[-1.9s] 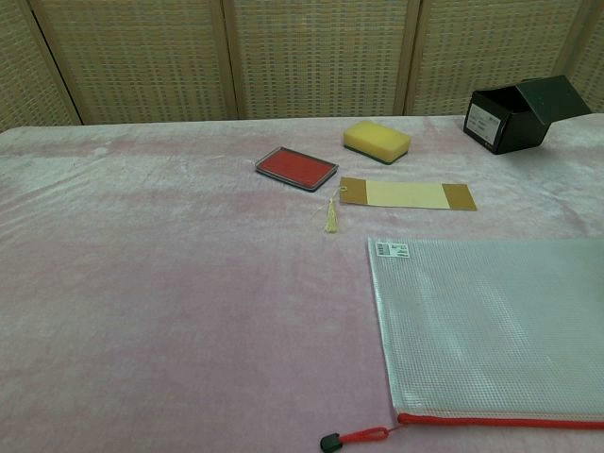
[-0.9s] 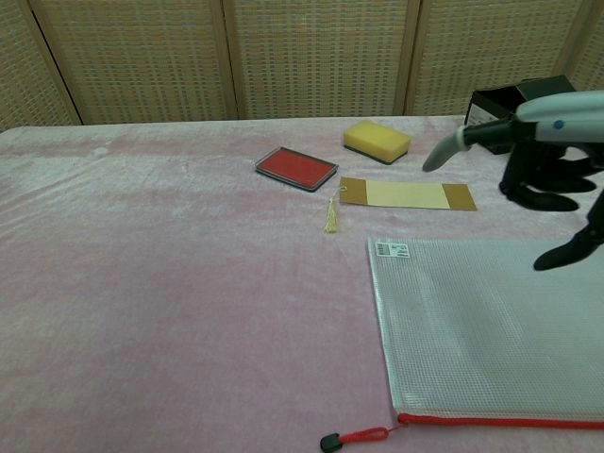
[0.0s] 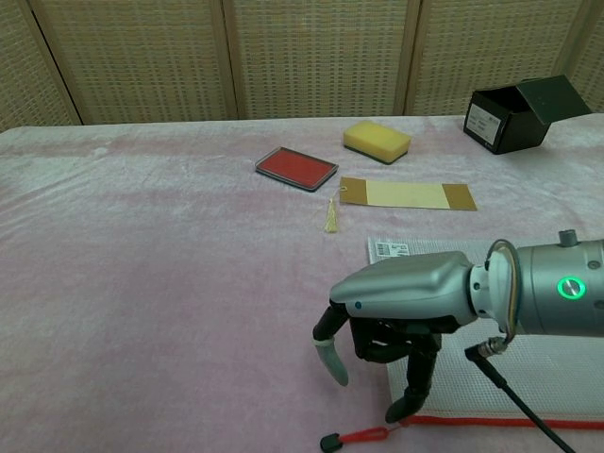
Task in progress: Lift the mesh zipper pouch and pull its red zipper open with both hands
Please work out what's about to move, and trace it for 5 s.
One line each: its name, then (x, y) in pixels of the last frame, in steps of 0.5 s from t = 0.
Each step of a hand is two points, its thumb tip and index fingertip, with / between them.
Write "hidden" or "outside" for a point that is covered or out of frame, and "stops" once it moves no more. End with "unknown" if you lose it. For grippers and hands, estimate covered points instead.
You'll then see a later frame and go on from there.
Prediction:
mesh zipper pouch: (519, 326) (519, 326) (519, 326) (519, 326) (519, 325) (500, 304) (470, 282) (451, 276) (440, 271) stops
left robot hand: outside outside outside outside outside outside outside outside (159, 200)/(196, 124) (218, 202)/(251, 137) (264, 209)/(293, 149)
right robot hand: (388, 419)/(344, 383) (373, 442)/(341, 410) (368, 450)/(344, 427) (362, 438)/(357, 426) (354, 431)/(353, 418) (324, 304)/(327, 291) (285, 160)/(290, 147) (268, 125)/(275, 111) (265, 108)/(272, 94) (273, 106)/(281, 92) (275, 104)/(283, 91)

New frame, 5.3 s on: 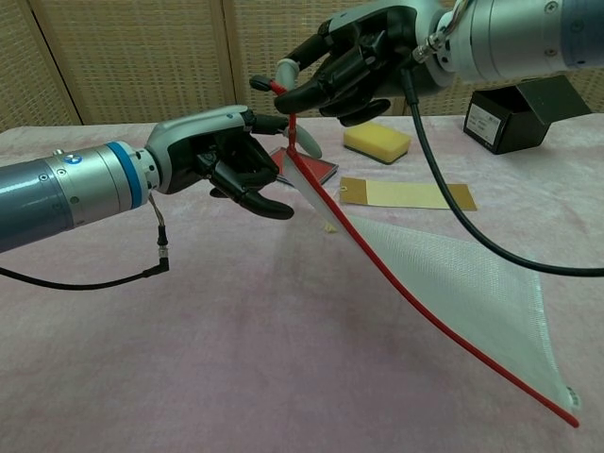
mesh zipper pouch: (438, 270) (430, 265) (415, 243) (389, 210) (357, 200) (344, 194) (338, 185) (330, 168) (318, 146) (310, 130) (304, 116)
left robot hand: (292, 213)/(319, 156) (301, 183)/(306, 170) (294, 165)/(298, 153) (292, 135)/(293, 123) (285, 122)/(286, 109) (280, 101)/(280, 88) (278, 83)/(276, 71) (266, 68)/(263, 56) (248, 51)/(246, 39) (236, 33)/(233, 21) (222, 13)/(219, 7)
right robot hand: (277, 104)/(284, 91) (279, 98)/(286, 85) (298, 115)/(305, 102) (313, 135)/(319, 121) (316, 139)/(322, 126) (321, 145)/(327, 132) (327, 150)/(333, 137) (330, 141)/(335, 127) (338, 140)/(342, 126) (356, 153)/(360, 140) (386, 173)/(389, 160)

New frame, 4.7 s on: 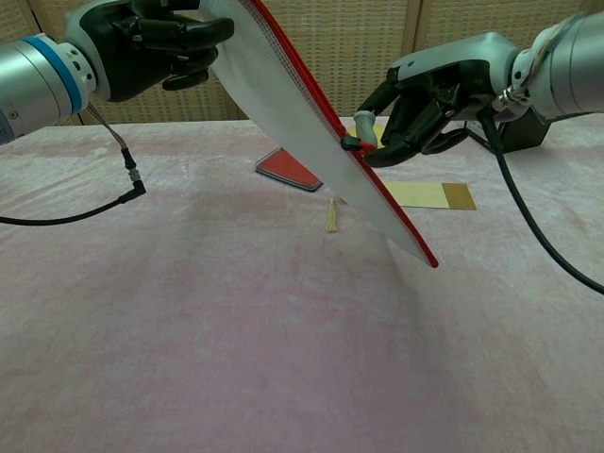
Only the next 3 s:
mesh zipper pouch: (308, 126) (301, 109) (297, 97) (294, 90) (296, 89) (277, 139) (257, 189)
yellow bookmark with tassel: (405, 194) (405, 194) (405, 194) (405, 194) (405, 193) (415, 192) (425, 191)
left robot hand: (232, 26)/(229, 14) (215, 4)/(212, 2) (203, 0)/(200, 0) (197, 0)/(195, 0) (197, 0)/(194, 0) (196, 9)/(194, 0) (195, 19)/(193, 0)
right robot hand: (365, 160)/(369, 146) (399, 182)/(402, 170) (425, 200)/(428, 188) (438, 213)/(441, 201) (448, 221)/(452, 208) (459, 226)/(444, 204) (465, 229)/(431, 197)

